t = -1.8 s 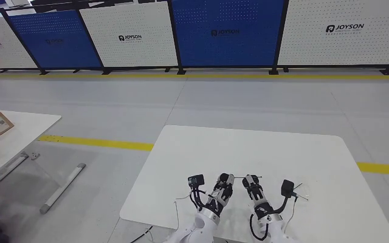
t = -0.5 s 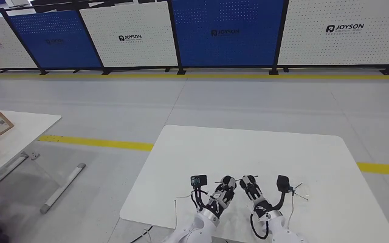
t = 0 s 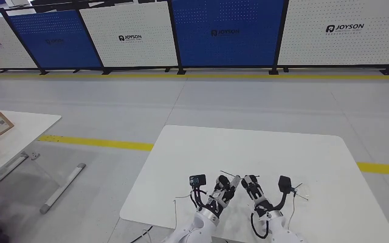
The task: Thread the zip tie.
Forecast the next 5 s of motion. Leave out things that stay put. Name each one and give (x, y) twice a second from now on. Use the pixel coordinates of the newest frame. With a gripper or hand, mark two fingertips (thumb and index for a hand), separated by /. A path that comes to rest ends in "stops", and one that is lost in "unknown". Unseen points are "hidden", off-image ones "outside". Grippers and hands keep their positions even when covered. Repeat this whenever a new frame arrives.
black zip tie: (230, 174) (228, 176) (228, 175) (228, 175) (228, 175) (227, 176) (229, 176) (226, 174) (223, 168) (220, 165) (219, 164)
black zip tie: (248, 177) (246, 178) (246, 178) (245, 178) (245, 178) (245, 178) (245, 177) (246, 176) (243, 167) (239, 162) (238, 160)
robot's left gripper: (226, 177)/(240, 176) (230, 173)/(232, 173) (230, 174)/(235, 174) (233, 175)/(234, 175) (230, 174)/(235, 173) (231, 173)/(232, 173) (233, 174)/(233, 174) (229, 171)/(230, 171) (229, 167)/(230, 167) (223, 162)/(223, 162) (222, 161)/(222, 161)
robot's right gripper: (245, 175)/(245, 176) (244, 176)/(244, 176) (243, 176)/(243, 176) (242, 176)/(242, 176) (242, 176)/(242, 176) (242, 176)/(242, 176) (242, 176)/(242, 176) (241, 173)/(244, 179) (244, 173)/(253, 187) (239, 177)/(256, 186) (237, 178)/(259, 186)

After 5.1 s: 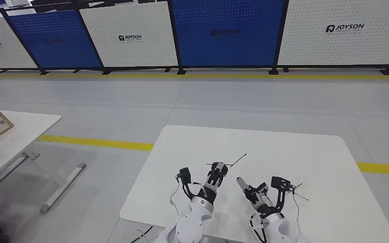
black zip tie: (219, 164) (219, 164) (219, 164) (221, 165) (223, 166) (226, 168) (226, 169) stops
black zip tie: (238, 160) (238, 160) (238, 160) (240, 162) (243, 165) (245, 167) (246, 168) (246, 169) stops
robot's left gripper: (222, 161)/(222, 161) (222, 161)/(222, 161) (222, 161)/(222, 161) (223, 162)/(223, 162) (227, 164)/(227, 164) (229, 166)/(229, 166) (229, 167)/(230, 167) stops
robot's right gripper: (237, 178)/(259, 186) (237, 178)/(259, 185) (234, 177)/(259, 182) (232, 178)/(260, 179) (229, 175)/(251, 175) (230, 174)/(243, 172) (231, 173)/(243, 172) (230, 173)/(242, 172) (234, 172)/(240, 172) (233, 173)/(239, 172) (236, 173)/(236, 173)

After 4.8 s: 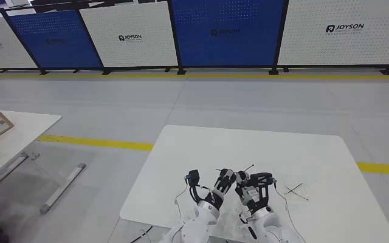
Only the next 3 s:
black zip tie: (228, 171) (229, 171) (229, 170) (228, 172) (226, 171) (220, 168) (215, 165)
black zip tie: (244, 171) (245, 172) (242, 173) (236, 174) (234, 173) (229, 170) (223, 168)
robot's left gripper: (231, 169)/(231, 169) (234, 169)/(234, 169) (233, 167)/(233, 167) (234, 169)/(234, 169) (231, 168)/(231, 168) (219, 162)/(219, 162) (216, 161)/(216, 160)
robot's right gripper: (236, 172)/(236, 172) (235, 173)/(235, 173) (234, 174)/(234, 174) (234, 175)/(234, 175) (233, 175)/(234, 175) (251, 175)/(276, 175) (312, 180)/(327, 188)

